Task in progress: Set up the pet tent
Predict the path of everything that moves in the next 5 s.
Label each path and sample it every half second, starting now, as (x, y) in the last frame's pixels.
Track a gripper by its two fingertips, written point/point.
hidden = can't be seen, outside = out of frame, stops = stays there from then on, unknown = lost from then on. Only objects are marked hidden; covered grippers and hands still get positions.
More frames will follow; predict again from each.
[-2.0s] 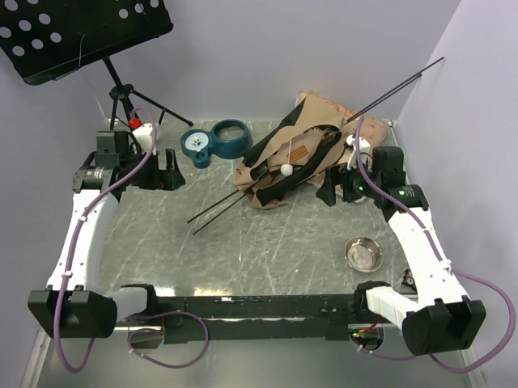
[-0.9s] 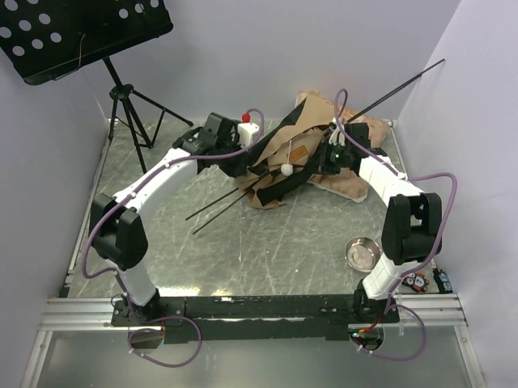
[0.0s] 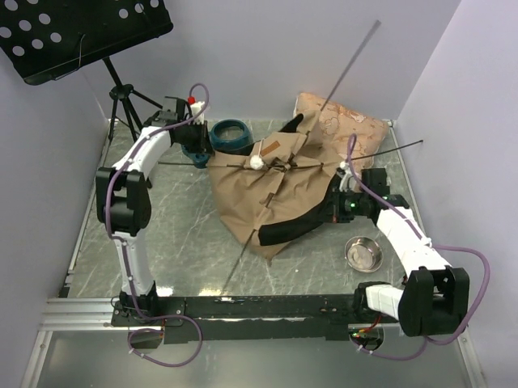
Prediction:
tan and black pet tent with poles: (275, 183) (282, 181) (275, 183) (279, 190) (280, 192) (280, 192) (281, 193) (279, 188) (274, 171) stops
robot's left gripper: (214, 153)/(214, 153) (197, 163)/(197, 163) (207, 148)/(207, 148) (238, 109)/(244, 112) (177, 123)/(199, 127) (155, 152)/(178, 153) (150, 155)/(170, 151) (142, 142)/(161, 139) (111, 116)/(125, 114) (191, 161)/(202, 175) (207, 144)/(215, 154)
robot's right gripper: (319, 218)/(319, 218) (341, 213)/(341, 213) (321, 222)/(321, 222) (285, 249)/(291, 237) (280, 221)/(283, 194) (239, 223)/(234, 200) (238, 229)/(231, 208) (238, 215)/(238, 214) (254, 124)/(254, 123) (251, 120)/(252, 119) (253, 120)/(253, 119)

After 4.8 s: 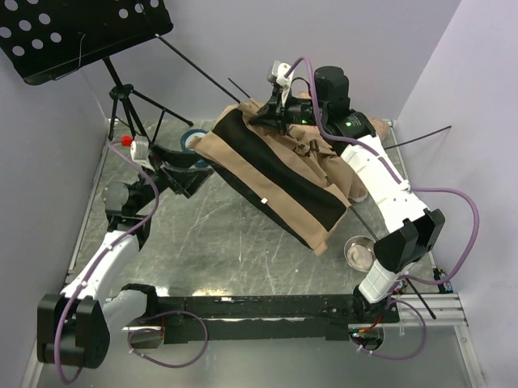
tan and black pet tent with poles: (277, 173) (278, 173) (278, 174) (271, 193) (273, 200) (273, 204) (272, 205) (270, 206) (258, 207) (249, 206) (248, 208)
teal double pet bowl: (216, 142) (216, 142) (216, 142) (216, 142) (216, 142) (216, 142) (216, 142) (216, 142) (209, 140) (195, 142) (185, 145)
robot's left gripper: (202, 154)/(212, 168) (210, 144)/(217, 151) (213, 143)/(213, 143) (204, 152)/(204, 152) (210, 162)/(210, 162) (213, 167)/(213, 167) (213, 169)/(213, 169) (212, 171)/(212, 171) (194, 170)/(194, 170) (192, 169)/(192, 169) (197, 177)/(197, 177)
robot's right gripper: (250, 120)/(251, 119) (253, 118)/(253, 117) (252, 121)/(253, 120) (268, 172)/(274, 147) (237, 150)/(240, 121) (189, 139)/(191, 118) (177, 145)/(179, 125) (175, 136)/(175, 136) (207, 141)/(207, 141) (218, 154)/(218, 154) (211, 159)/(211, 159)

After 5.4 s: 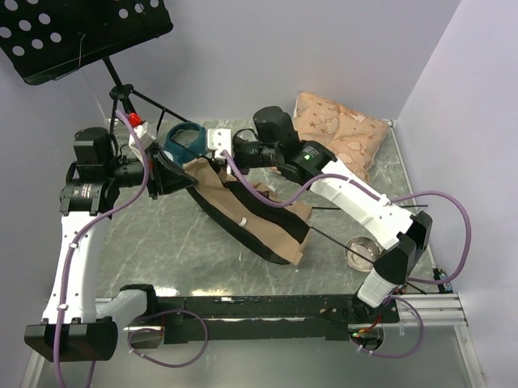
robot's left gripper: (198, 180)/(198, 180) (198, 181)/(198, 181) (197, 190)/(197, 190) (197, 191)/(197, 191) (196, 192)/(196, 192) (195, 193)/(195, 193) (200, 195)/(200, 195) (200, 196)/(200, 196) (202, 204)/(202, 204) (186, 197)/(193, 202) (185, 199)/(190, 206)
robot's right gripper: (213, 162)/(213, 162) (212, 165)/(212, 165) (214, 168)/(214, 168) (214, 174)/(214, 174) (214, 175)/(214, 175) (209, 178)/(209, 178) (208, 177)/(208, 177) (209, 178)/(209, 178) (209, 183)/(209, 183) stops

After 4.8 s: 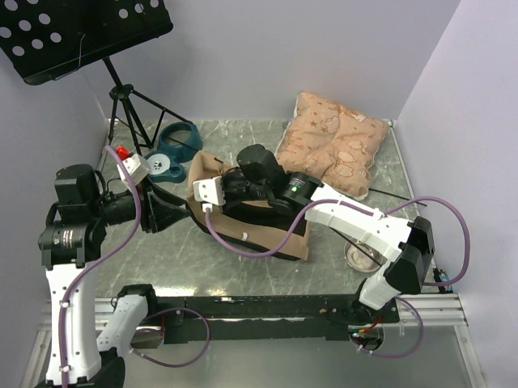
robot's left gripper: (184, 200)/(189, 210) (188, 199)/(190, 201) (189, 190)/(190, 192) (193, 191)/(197, 195) (184, 193)/(195, 205) (192, 189)/(197, 193) (194, 185)/(199, 190) (191, 185)/(199, 189) (189, 189)/(200, 194) (177, 198)/(186, 202) (170, 206)/(176, 210)
robot's right gripper: (209, 187)/(209, 187) (209, 188)/(209, 188) (209, 188)/(209, 188) (208, 189)/(208, 189) (208, 190)/(208, 190) (207, 190)/(207, 190) (207, 186)/(207, 186) (201, 193)/(201, 193) (200, 196)/(200, 196) stops

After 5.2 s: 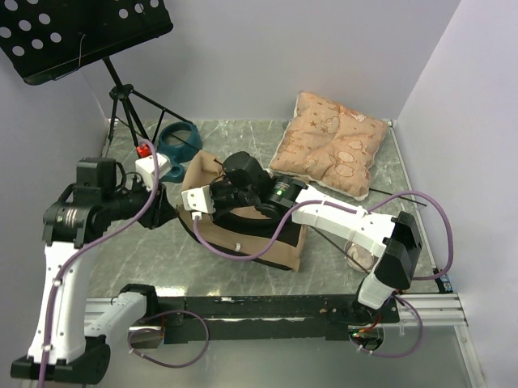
robot's left gripper: (174, 209)/(178, 212) (184, 208)/(187, 211) (187, 204)/(192, 208) (192, 207)/(195, 209) (196, 214)/(197, 214) (193, 216)/(193, 216) (193, 215)/(193, 215) (193, 213)/(193, 213) (191, 210)/(193, 211) (173, 183)/(187, 187) (199, 196)/(205, 197)
robot's right gripper: (200, 198)/(200, 198) (200, 198)/(200, 198) (199, 201)/(199, 201) (199, 203)/(199, 203) (203, 208)/(203, 208) (217, 207)/(215, 198) (221, 207)/(218, 193) (219, 205)/(218, 199) stops

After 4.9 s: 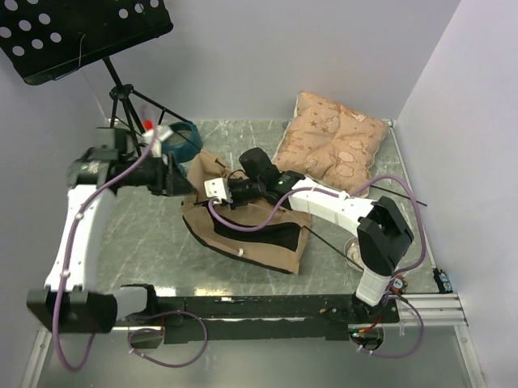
tan and black pet tent with poles: (244, 216) (246, 221) (245, 224) (243, 226) (237, 224) (237, 210) (244, 189) (242, 175) (243, 184) (242, 184) (245, 178)
robot's left gripper: (189, 189)/(197, 191) (206, 204)/(211, 204) (214, 215)/(218, 216) (213, 222)/(213, 222) (198, 219)/(198, 219) (192, 217)/(192, 217) (188, 202)/(188, 202) (189, 194)/(189, 194) (191, 196)/(191, 197) stops
robot's right gripper: (218, 201)/(218, 199) (218, 207)/(218, 205) (218, 208)/(217, 206) (223, 214)/(222, 209) (246, 222)/(246, 193) (270, 202)/(281, 169) (301, 156)/(327, 133) (310, 142)/(334, 133) (291, 147)/(313, 139) (297, 152)/(317, 148) (320, 133)/(320, 133)

